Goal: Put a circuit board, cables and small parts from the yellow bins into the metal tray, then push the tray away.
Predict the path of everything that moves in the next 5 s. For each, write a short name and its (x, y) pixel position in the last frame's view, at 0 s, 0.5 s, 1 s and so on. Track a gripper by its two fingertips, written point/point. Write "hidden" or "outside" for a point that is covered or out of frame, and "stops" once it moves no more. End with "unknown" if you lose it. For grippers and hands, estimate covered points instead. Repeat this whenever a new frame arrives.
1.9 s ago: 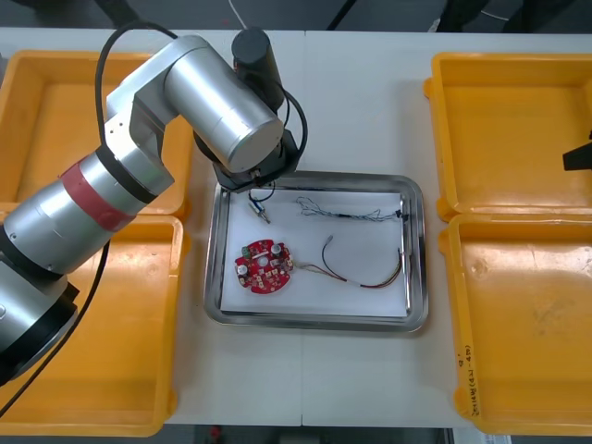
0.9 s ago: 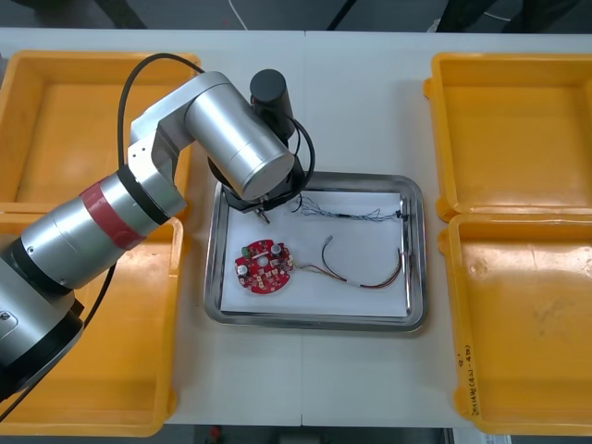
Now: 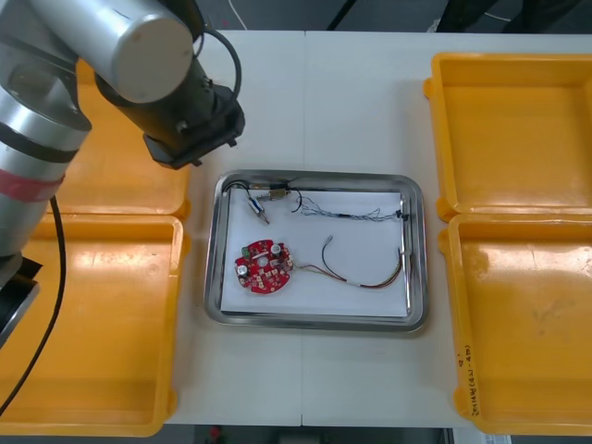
robot's left gripper: (232, 145)/(203, 163) (163, 114)/(133, 136) (106, 131)/(74, 148) (62, 171)/(27, 182) (48, 226)/(11, 234) (31, 234)/outside (23, 227)/outside stops
robot's right gripper: outside outside outside outside outside outside (589, 239)/outside (526, 226)/(556, 221) (436, 237)/(459, 216) (360, 275)/(376, 246) (326, 307)/(337, 275)

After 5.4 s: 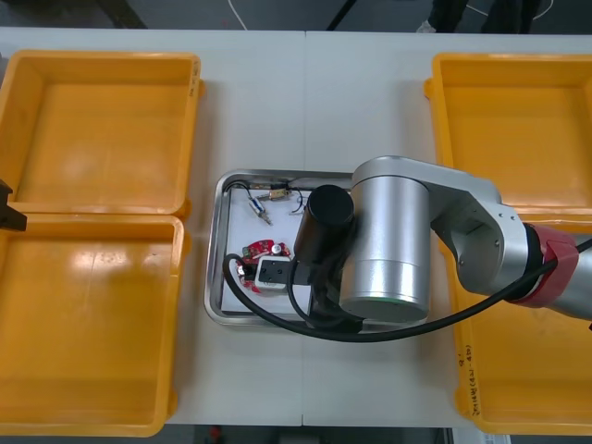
metal tray: (315, 250) (315, 250) (315, 250) (315, 245) (314, 233) (313, 218) (315, 192) (315, 167) (318, 134) (322, 111) (325, 93)
small brass solenoid with black wires: (278, 194) (278, 194) (278, 194) (278, 191) (279, 180) (279, 167) (279, 145) (278, 124) (281, 95) (286, 75) (290, 58)
robot's right gripper: (322, 319)/(327, 286) (316, 330)/(318, 298) (316, 334)/(317, 302) (311, 324)/(312, 308) (309, 311)/(309, 302) (308, 293)/(309, 284) (307, 263)/(307, 255) (314, 235)/(314, 227) (317, 194)/(317, 188) (322, 166)/(322, 160) (324, 146)/(324, 140)

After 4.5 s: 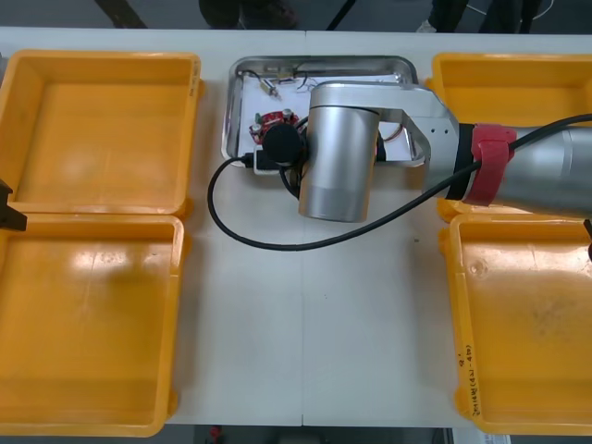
metal tray: (322, 111) (325, 93) (323, 87) stops
small brass solenoid with black wires: (286, 75) (290, 58) (285, 52) stops
robot's right gripper: (322, 166)/(322, 160) (324, 146)/(324, 140) (323, 140)/(323, 135) (325, 149)/(326, 127) (325, 155)/(329, 126) (329, 163)/(336, 132) (349, 166)/(361, 135) (383, 131)/(405, 104) (467, 139)/(498, 122) (558, 176)/outside (579, 233)/outside

